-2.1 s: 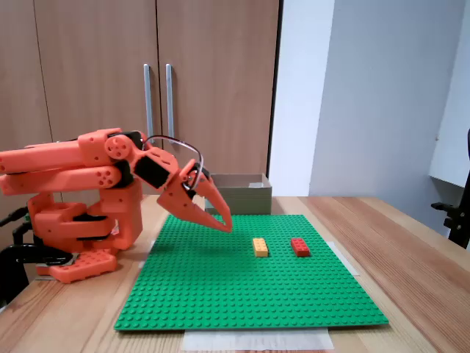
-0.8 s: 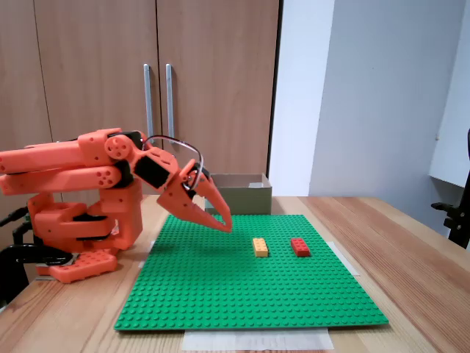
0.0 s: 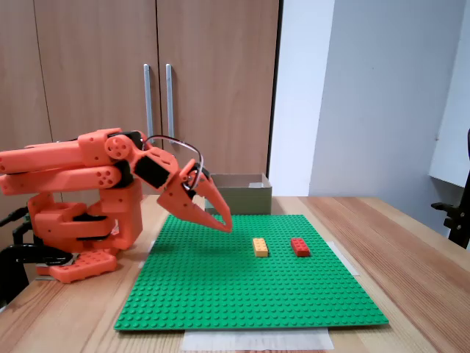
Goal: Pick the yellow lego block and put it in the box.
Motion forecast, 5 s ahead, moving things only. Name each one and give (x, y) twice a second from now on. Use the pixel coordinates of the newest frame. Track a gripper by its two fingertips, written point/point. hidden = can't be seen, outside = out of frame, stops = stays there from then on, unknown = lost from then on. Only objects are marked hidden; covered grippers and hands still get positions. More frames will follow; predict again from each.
gripper: (227, 242)/(227, 242) (227, 242)/(227, 242) (223, 243)/(223, 243) (223, 223)/(223, 223) (233, 202)/(233, 202) (251, 203)/(268, 198) (249, 219)/(284, 218) (251, 233)/(286, 233) (250, 243)/(283, 242) (248, 249)/(279, 248) (251, 250)/(276, 249)

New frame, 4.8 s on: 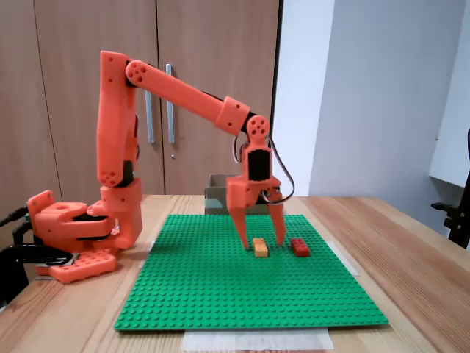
yellow lego block: (260, 247) (260, 247) (260, 244) (261, 241) (261, 210) (260, 168) (243, 144) (235, 143) (237, 167) hidden hidden
gripper: (249, 250)/(277, 249) (252, 251)/(271, 250) (254, 252)/(264, 251) (256, 248)/(264, 247) (255, 219)/(264, 218) (259, 175)/(266, 173) (240, 147)/(246, 143) (231, 146)/(235, 142) (235, 176)/(239, 173) (236, 196)/(240, 194) (232, 201)/(237, 199)

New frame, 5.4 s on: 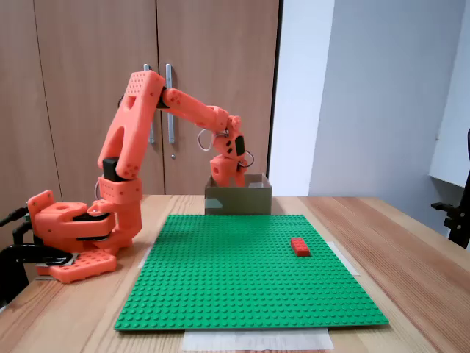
gripper: (231, 202)/(239, 197) (236, 186)/(242, 182) (241, 161)/(241, 160) (255, 138)/(255, 138) (262, 150)/(262, 150) (239, 192)/(239, 192) (231, 220)/(231, 220) (227, 235)/(227, 235) stops

